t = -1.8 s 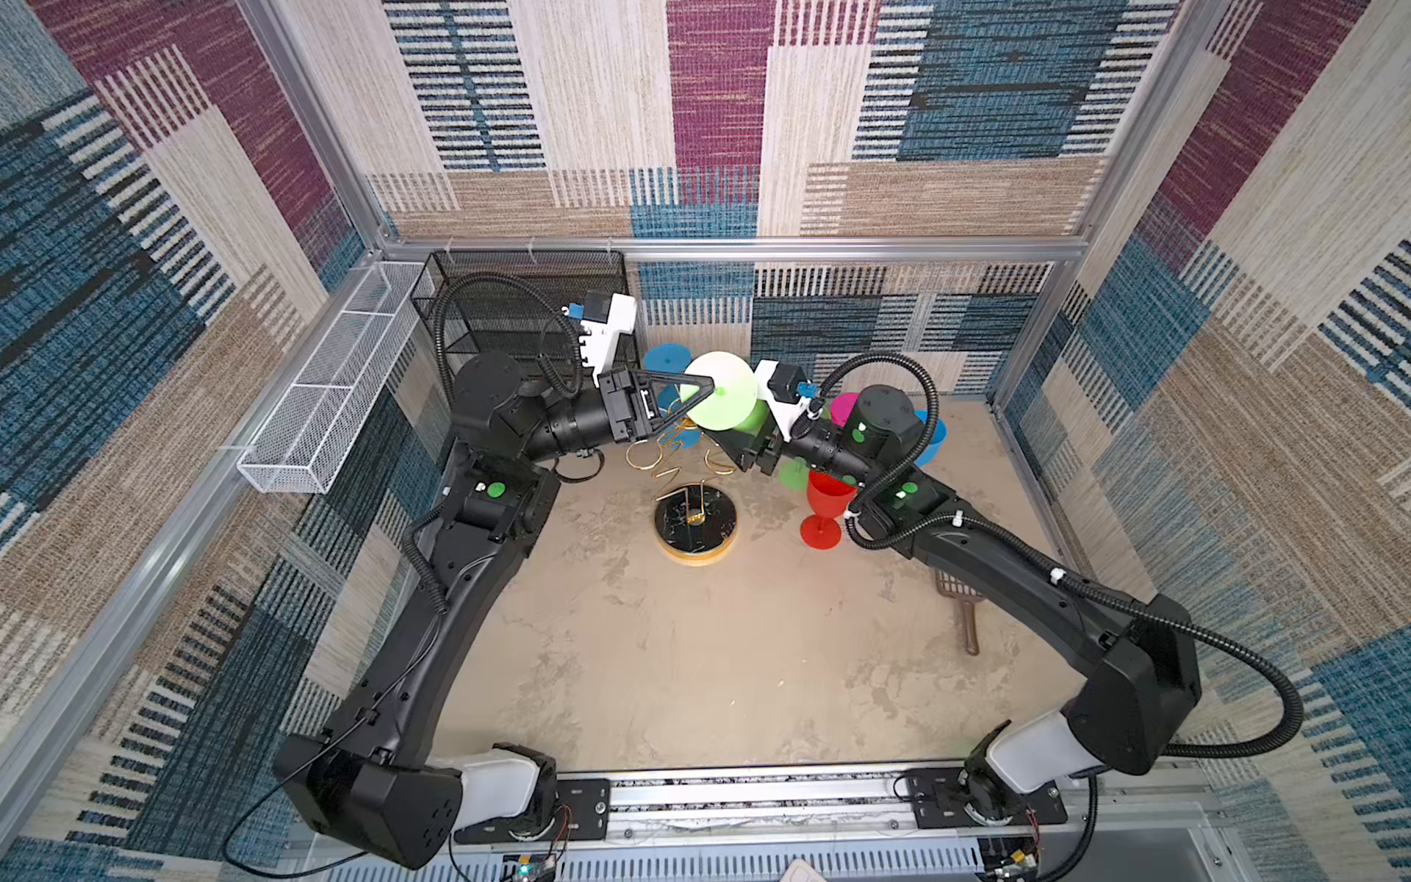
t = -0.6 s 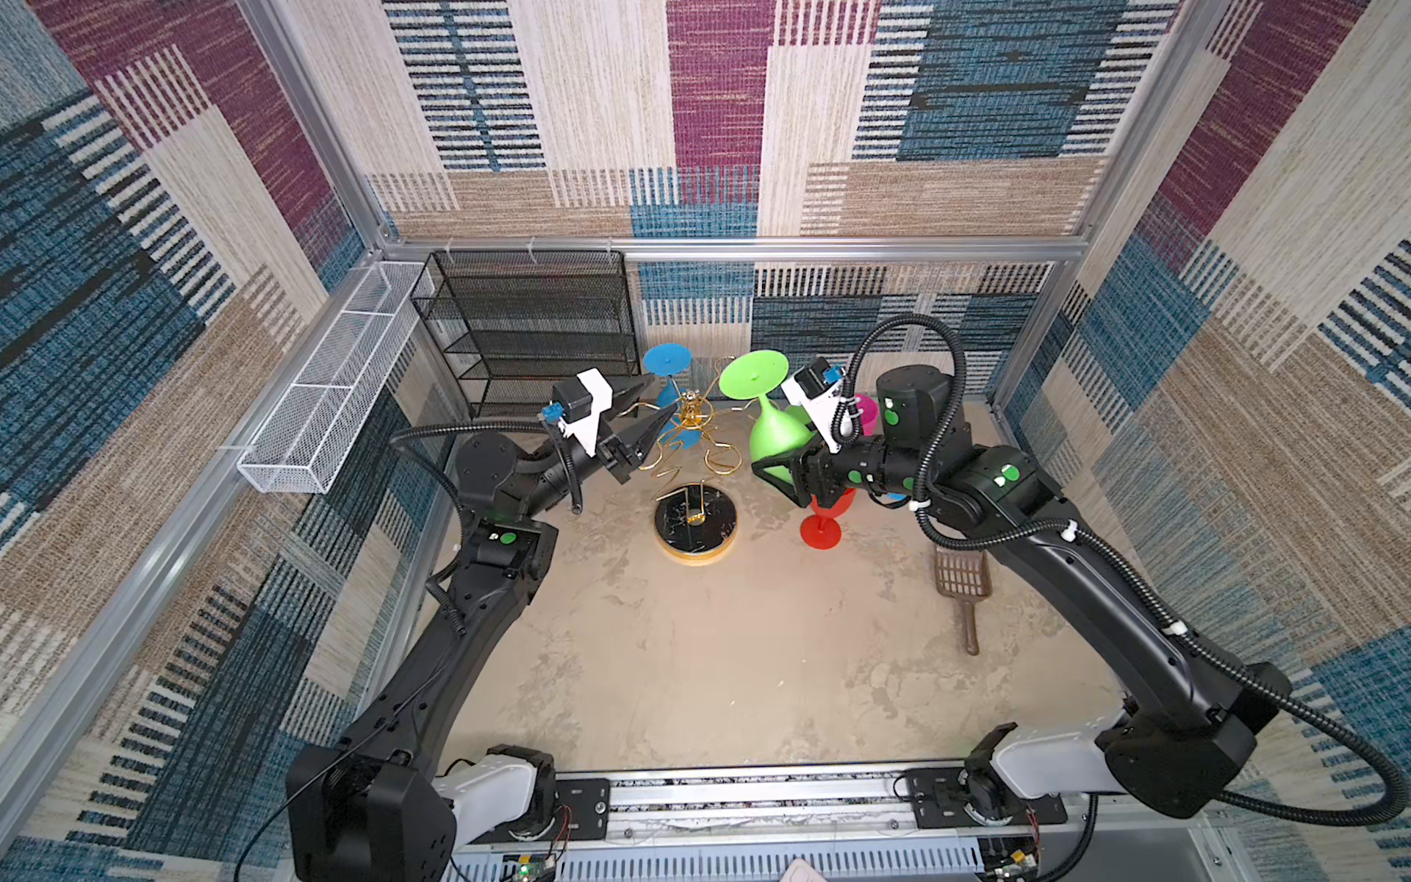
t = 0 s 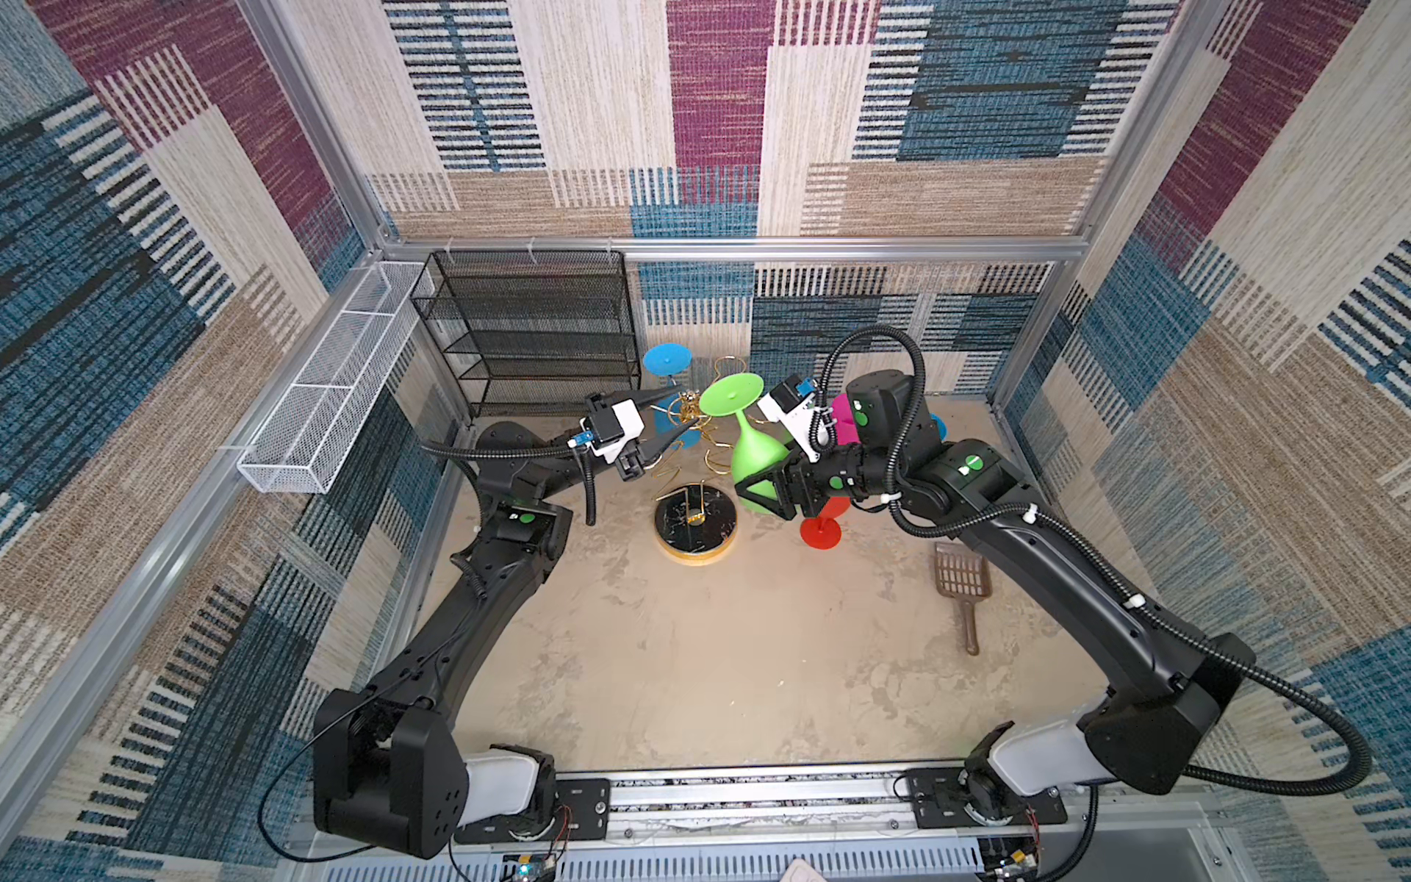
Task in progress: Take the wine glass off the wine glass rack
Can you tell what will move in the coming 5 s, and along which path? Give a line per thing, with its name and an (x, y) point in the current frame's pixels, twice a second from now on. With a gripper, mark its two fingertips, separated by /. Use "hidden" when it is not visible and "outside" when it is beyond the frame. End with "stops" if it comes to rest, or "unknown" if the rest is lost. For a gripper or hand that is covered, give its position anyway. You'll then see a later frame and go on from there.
green plastic wine glass: (752, 445) (743, 454) (742, 455) (749, 458) (751, 448) (744, 435) (743, 434) (760, 415) (765, 437) (767, 479) (777, 513)
robot's left gripper: (682, 388)/(697, 418) (696, 392)/(707, 420) (706, 398)/(710, 409) (707, 398)/(710, 405) (686, 394)/(688, 397) (662, 410)/(663, 411) (662, 413)/(664, 414) (653, 410)/(668, 421) (580, 402)/(619, 413) (526, 425)/(571, 424) (513, 442)/(556, 437)
robot's right gripper: (738, 489)/(761, 465) (730, 494)/(752, 471) (729, 496)/(750, 474) (728, 500)/(753, 475) (770, 458)/(805, 423) (822, 441)/(848, 422) (788, 443)/(802, 433) (793, 430)/(795, 430) (834, 418)/(836, 416) (797, 512)/(798, 510) (825, 556)/(826, 555)

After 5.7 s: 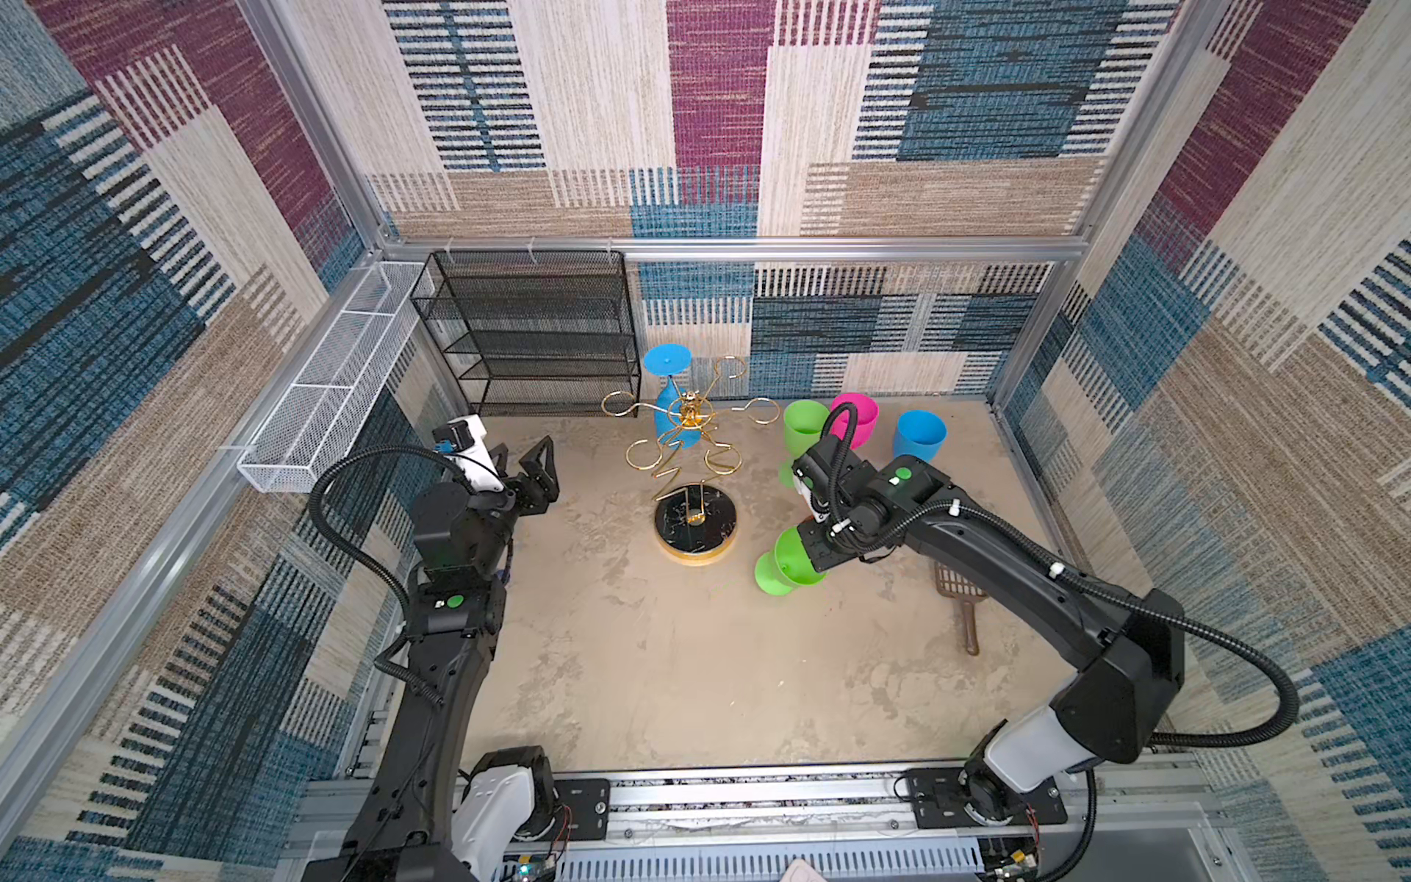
robot's left gripper: (505, 447)/(548, 440) (501, 448)/(544, 440) (499, 442)/(541, 433) (555, 380)/(578, 371) (593, 368)/(617, 357) (625, 358)/(650, 350) (637, 368)/(662, 362) (645, 365)/(657, 363) (649, 360)/(653, 360) (640, 363)/(666, 357) (645, 366)/(670, 360)
robot's right gripper: (821, 549)/(824, 548) (810, 543)/(819, 539) (802, 514)/(835, 500) (823, 477)/(877, 465) stops

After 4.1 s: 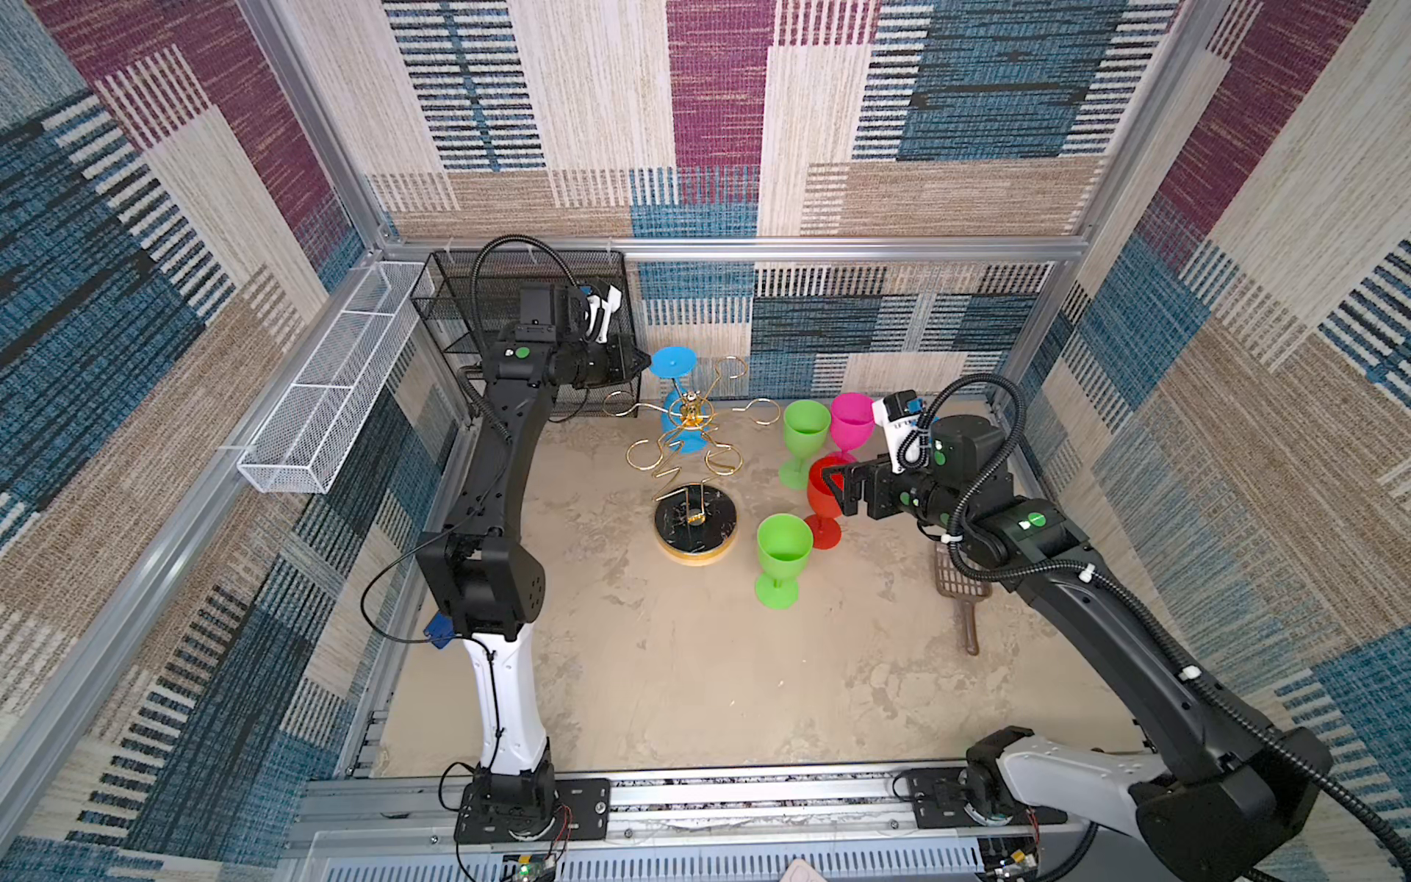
blue plastic wine glass: (679, 399) (677, 397) (675, 395) (673, 390) (669, 379) (668, 374) (668, 373) (668, 374) (672, 380) (676, 381) (678, 365)

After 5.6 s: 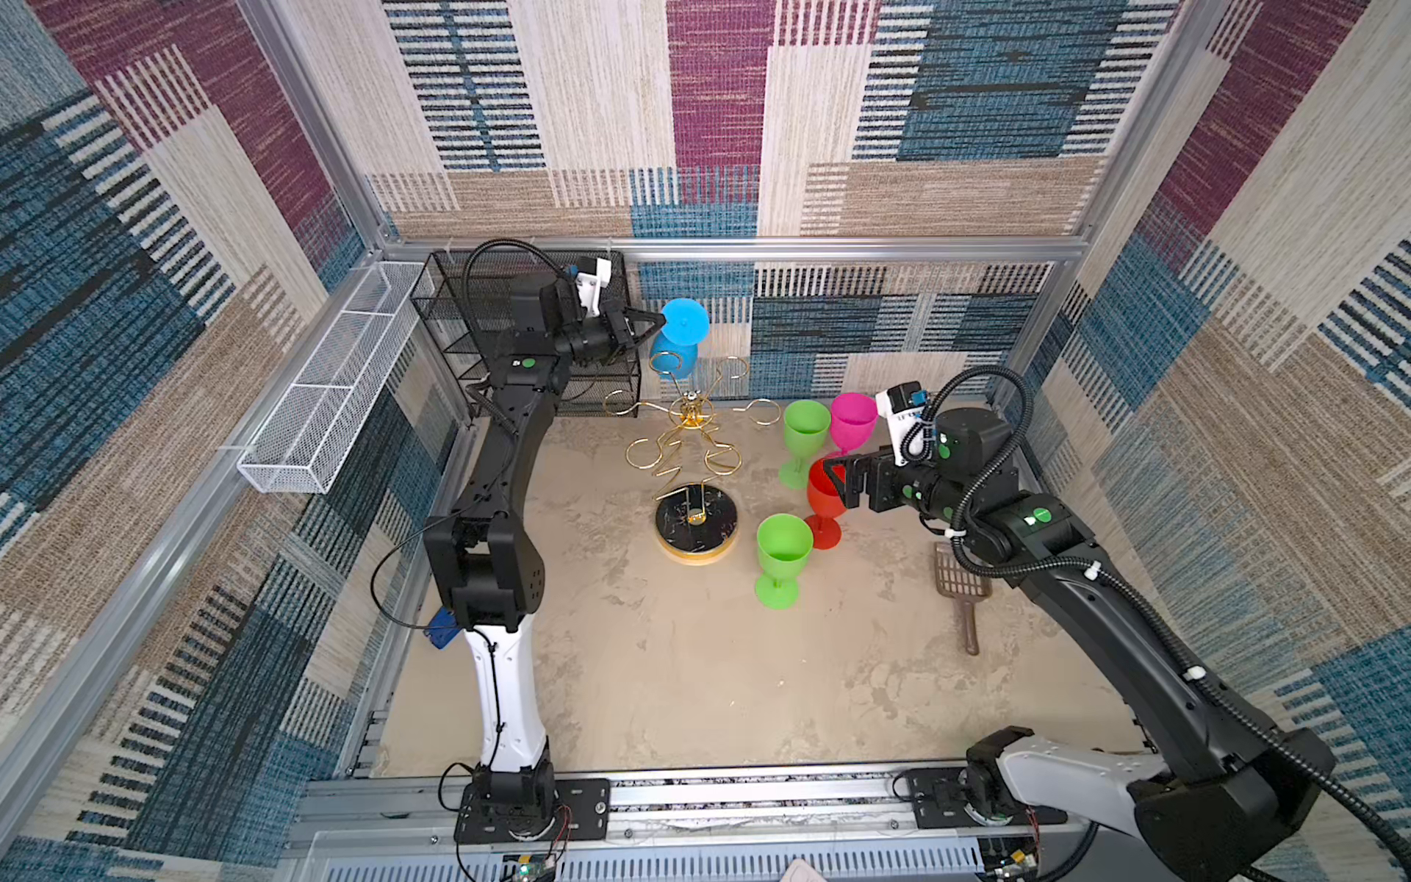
blue plastic wine glass: (679, 340) (648, 319) (608, 314) (589, 319) (586, 326) (611, 333) (628, 346) (627, 348) (643, 339) (700, 362) (738, 440)
robot's left gripper: (663, 318)/(664, 318) (624, 294)/(624, 294) (562, 293)/(562, 293) (548, 301)/(548, 300) (542, 314)/(542, 314) (560, 325)/(560, 325) (578, 338)/(577, 337) (579, 338)/(579, 338) (581, 335)/(580, 333) (575, 354)/(577, 354) (616, 412)/(629, 434)
robot's right gripper: (825, 464)/(879, 452) (824, 447)/(878, 431) (811, 415)/(863, 390) (800, 412)/(850, 383) (730, 425)/(768, 370) (660, 405)/(691, 338) (625, 385)/(656, 317) (607, 378)/(638, 317) (614, 384)/(639, 336) (675, 392)/(707, 355) (721, 487)/(751, 456)

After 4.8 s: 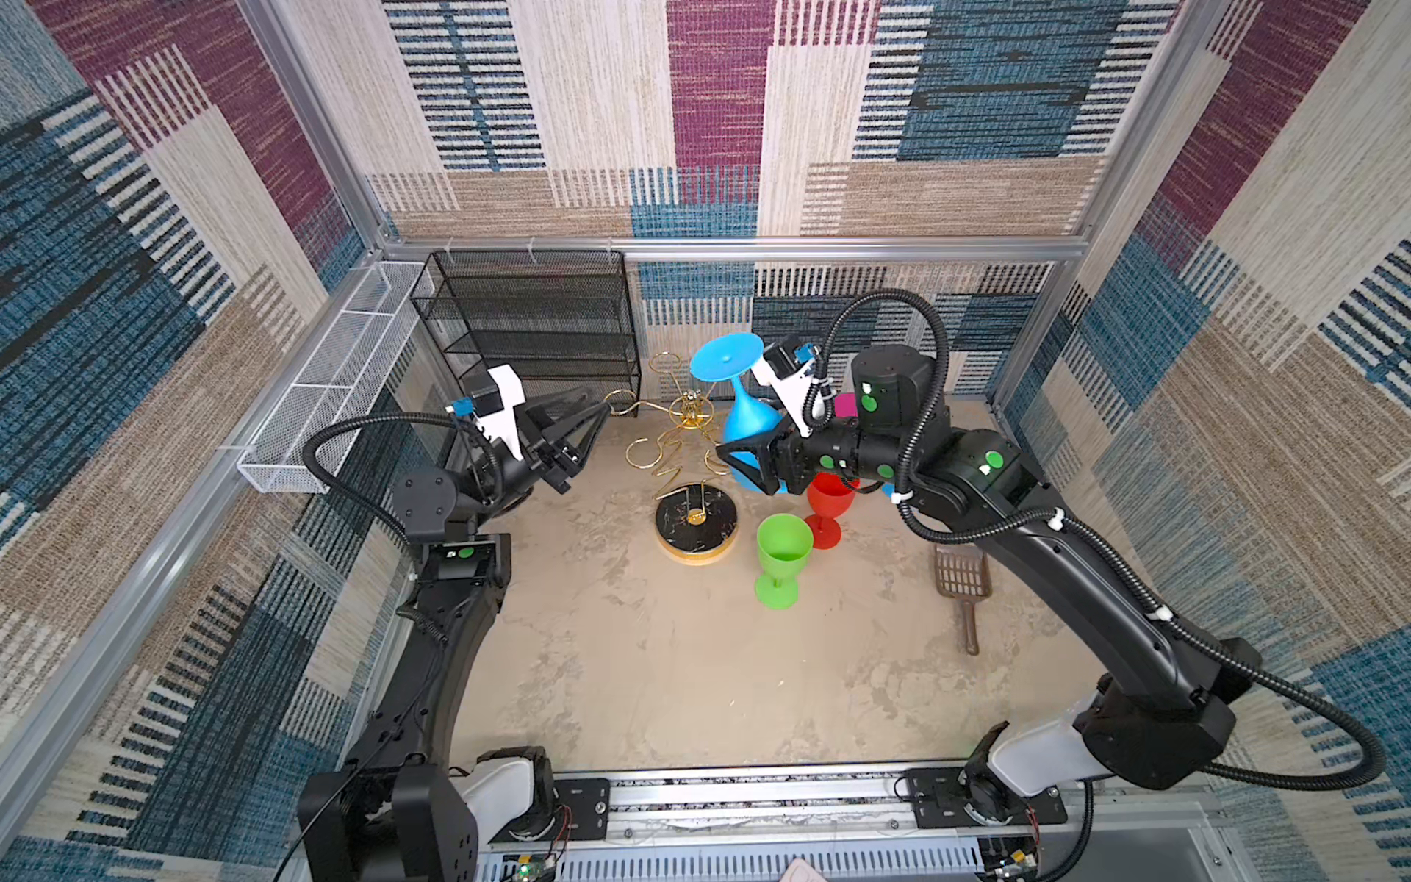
blue plastic wine glass: (747, 419) (724, 472) (704, 507) (698, 516) (693, 513) (687, 503) (680, 494) (688, 500) (712, 496) (725, 567) (725, 586)
robot's left gripper: (591, 388)/(606, 405) (634, 436)/(647, 461) (639, 442)/(652, 468) (650, 459)/(654, 468) (647, 460)/(648, 463) (619, 461)/(620, 463) (608, 464)/(609, 465) (619, 476)/(620, 477) (585, 473)/(625, 491) (531, 496)/(577, 488) (521, 495)/(571, 488)
robot's right gripper: (718, 451)/(750, 418) (707, 518)/(734, 489) (679, 540)/(704, 510) (671, 550)/(695, 521) (674, 547)/(706, 505) (749, 488)/(783, 450) (740, 502)/(768, 477) (723, 490)/(728, 487) (760, 484)/(763, 482) (763, 546)/(766, 544) (752, 568)/(754, 567)

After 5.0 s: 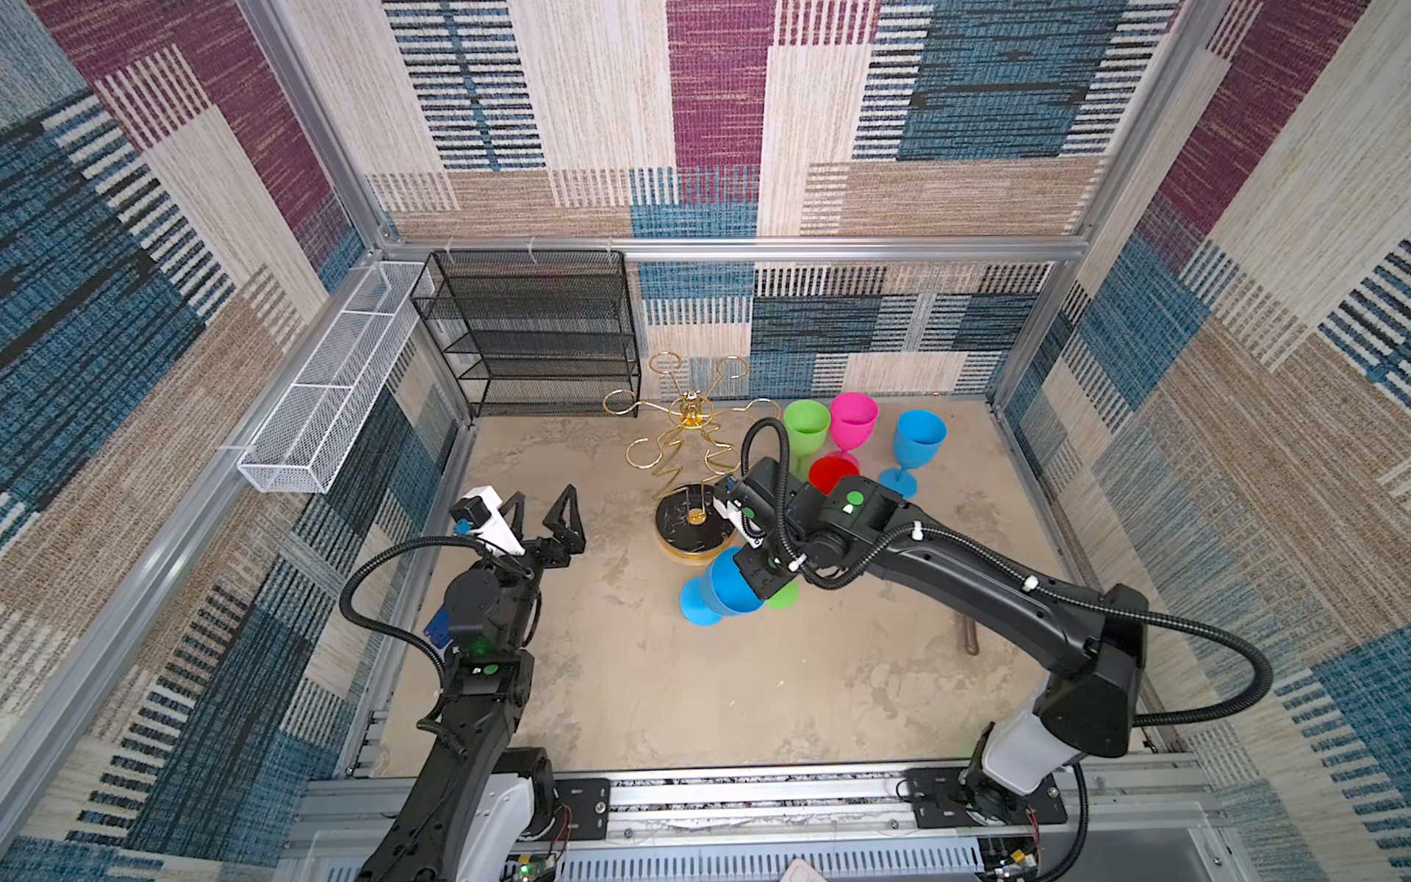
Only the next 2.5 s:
robot's left gripper: (521, 495)/(571, 488) (517, 497)/(568, 491) (509, 501)/(562, 492) (523, 535)/(579, 530) (529, 546)/(582, 543) (518, 555)/(573, 547)
robot's right gripper: (752, 568)/(754, 567) (734, 581)/(754, 565) (766, 524)/(820, 495) (894, 505)/(952, 505) (905, 527)/(962, 528) (902, 519)/(958, 516)

